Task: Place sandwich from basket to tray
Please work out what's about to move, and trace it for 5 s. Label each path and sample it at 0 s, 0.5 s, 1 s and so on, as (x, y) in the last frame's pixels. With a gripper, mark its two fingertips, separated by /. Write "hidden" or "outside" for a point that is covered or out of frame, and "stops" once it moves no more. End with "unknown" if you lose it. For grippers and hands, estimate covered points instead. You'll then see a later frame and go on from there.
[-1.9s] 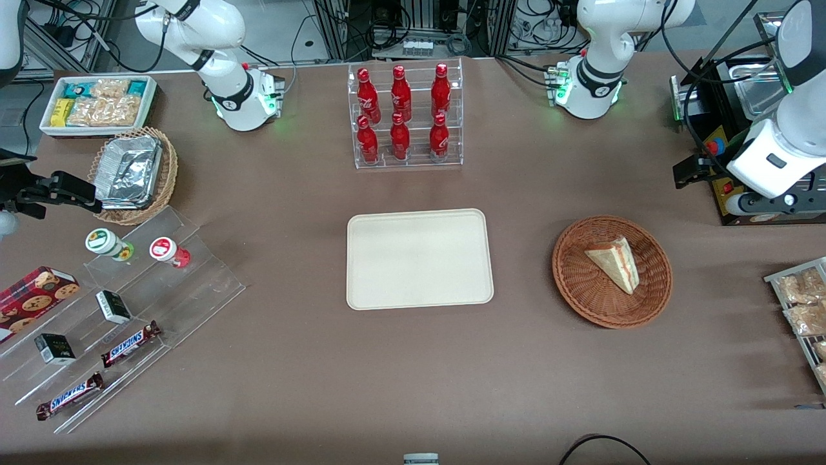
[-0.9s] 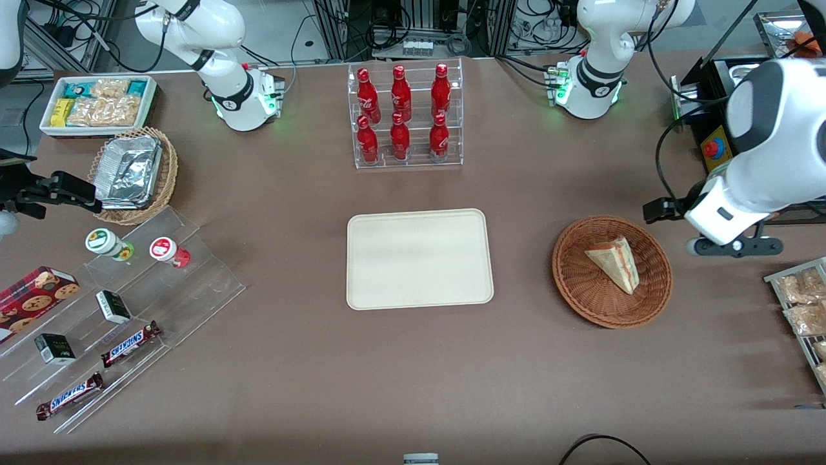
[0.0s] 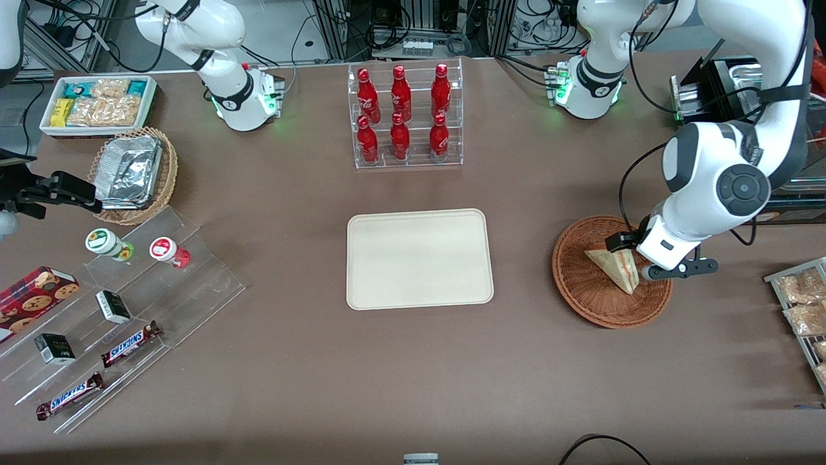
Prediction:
triangular sandwich: (616, 264) (616, 264) (616, 264) (616, 264) (616, 264) (616, 263) (615, 262) (584, 260) (553, 257) (516, 255) (462, 255)
gripper: (613, 248)/(652, 243) (611, 253)/(643, 236) (607, 257)/(637, 239) (607, 259)/(635, 241) (604, 261)/(631, 243) (610, 259)/(631, 244) (615, 255)/(624, 249) (610, 251)/(616, 247) (574, 245)/(581, 243) (511, 243)/(518, 241) (456, 242)/(463, 240)

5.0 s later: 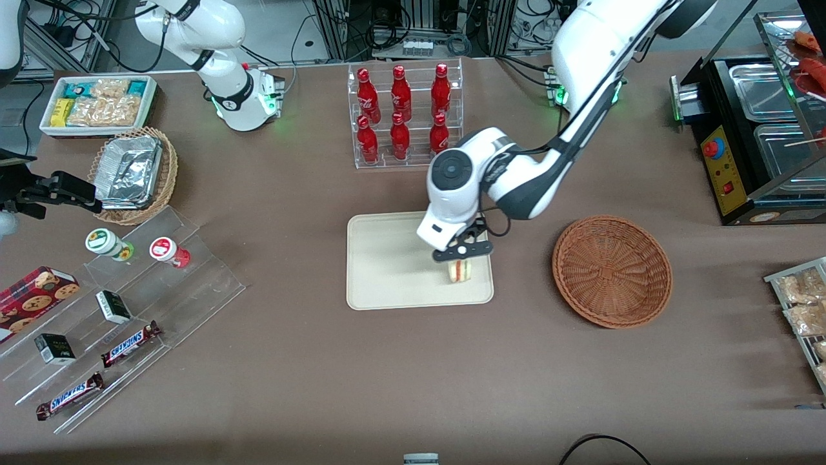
triangular sandwich: (458, 254) (437, 254) (424, 253) stops
gripper: (455, 242)/(462, 240) (435, 243)/(442, 242) (423, 241)/(429, 241) (423, 246)/(429, 246) (415, 247)/(436, 246) (408, 247)/(441, 246) (407, 241)/(443, 239) (418, 240)/(458, 241) (469, 244)/(513, 244) (524, 252)/(569, 247) (568, 235)/(615, 230)

